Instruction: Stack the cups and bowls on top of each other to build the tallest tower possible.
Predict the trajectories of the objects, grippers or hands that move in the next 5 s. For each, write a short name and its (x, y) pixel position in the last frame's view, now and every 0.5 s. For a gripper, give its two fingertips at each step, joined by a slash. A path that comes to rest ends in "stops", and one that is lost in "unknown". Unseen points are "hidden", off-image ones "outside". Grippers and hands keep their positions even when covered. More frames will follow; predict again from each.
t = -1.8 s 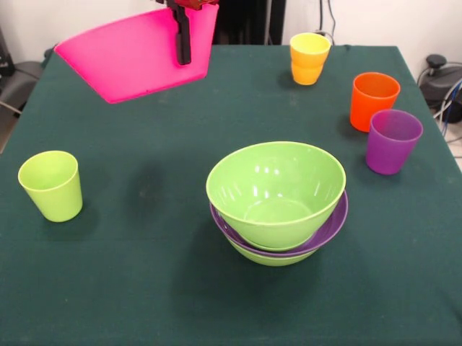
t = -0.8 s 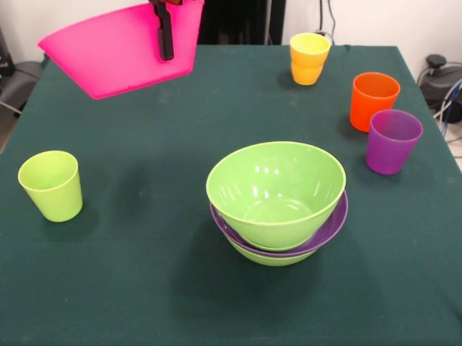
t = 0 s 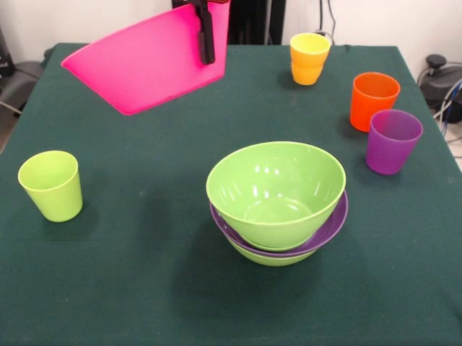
large pink bowl: (149, 57) (110, 89) (72, 94) (70, 95) (72, 85) (89, 71) (133, 67) (181, 73) (232, 93) (259, 122) (256, 138)
gripper: (204, 61)/(204, 61) (179, 79)/(179, 79) (138, 83)/(138, 83) (137, 83)/(137, 83) (151, 70)/(151, 70) (180, 50)/(180, 50) (234, 41)/(234, 41) (285, 45)/(285, 45) (338, 70)/(338, 70) (362, 105)/(362, 105) (348, 125)/(348, 125)

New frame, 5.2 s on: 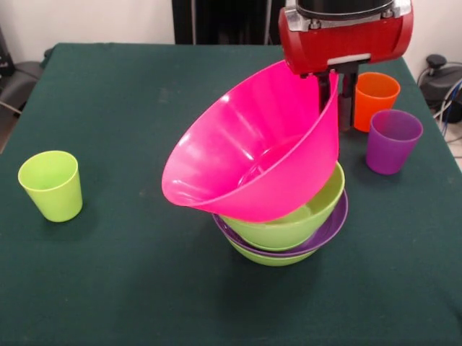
large pink bowl: (252, 141) (240, 141) (238, 140) (255, 140) (266, 139) (247, 138) (237, 137) (237, 137) (245, 136) (235, 133) (226, 137)
gripper: (347, 126)/(347, 126) (331, 128)/(331, 128) (325, 129)/(325, 129) (342, 129)/(342, 129) (355, 128)/(355, 128) (342, 128)/(342, 128) (326, 129)/(326, 129) (323, 129)/(323, 129) (331, 129)/(331, 129) (331, 129)/(331, 129) (315, 130)/(315, 130)

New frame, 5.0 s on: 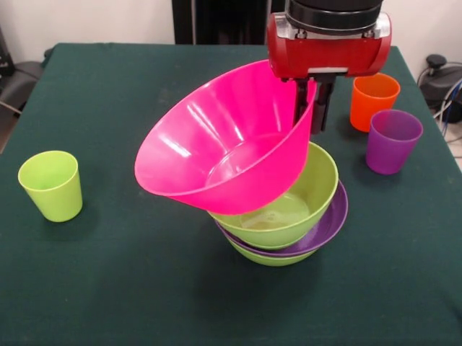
large pink bowl: (226, 137) (225, 136) (240, 130) (249, 130) (245, 152) (248, 156) (264, 156) stops
light green bowl: (269, 195) (269, 195) (272, 196) (272, 196) (257, 192) (258, 193) (269, 194) stops
gripper: (314, 131)/(314, 131) (313, 132)/(313, 132) (327, 128)/(327, 128) (336, 126)/(336, 126) (336, 125)/(311, 124) (345, 125)/(305, 123) (350, 121)/(307, 119) (357, 95)/(310, 93) (354, 53)/(300, 50) (347, 21)/(287, 17) (327, 17)/(268, 12)

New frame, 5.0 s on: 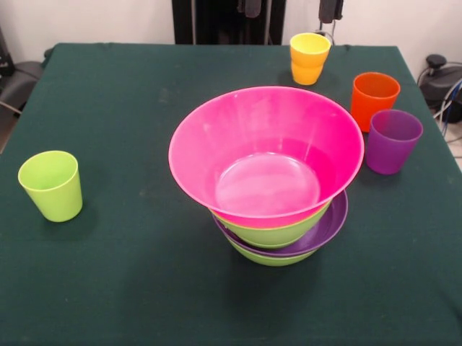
gripper: (327, 17)/(268, 12) (326, 13)/(266, 9) (318, 12)/(259, 8) (323, 14)/(263, 9) (312, 28)/(255, 22) (291, 38)/(235, 31) (280, 33)/(222, 25) (265, 22)/(205, 14) (189, 23)/(131, 13) (133, 51)/(82, 41) (149, 92)/(102, 83)

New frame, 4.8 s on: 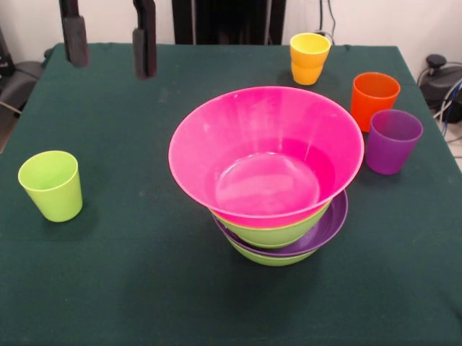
gripper: (141, 76)/(92, 67) (158, 122)/(114, 114) (152, 139)/(111, 132) (127, 135)/(84, 127) (90, 130)/(47, 121) (73, 135)/(33, 127) (75, 139)/(35, 132) (65, 139)/(25, 131) (68, 149)/(30, 141) (81, 160)/(44, 152) (87, 169)/(49, 162)

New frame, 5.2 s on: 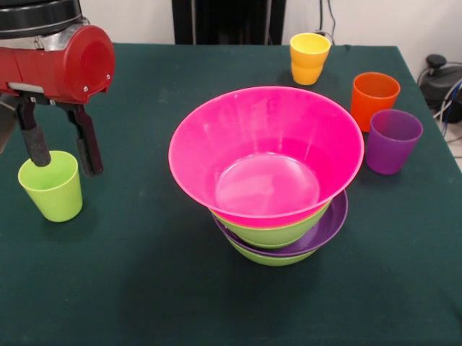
gripper: (88, 172)/(50, 164) (95, 180)/(58, 172) (89, 187)/(51, 179) (81, 189)/(45, 181) (83, 190)/(47, 182) (95, 190)/(61, 182) (97, 191)/(63, 183) (98, 194)/(64, 185) (101, 193)/(67, 185) (114, 191)/(82, 183) (122, 184)/(91, 177)

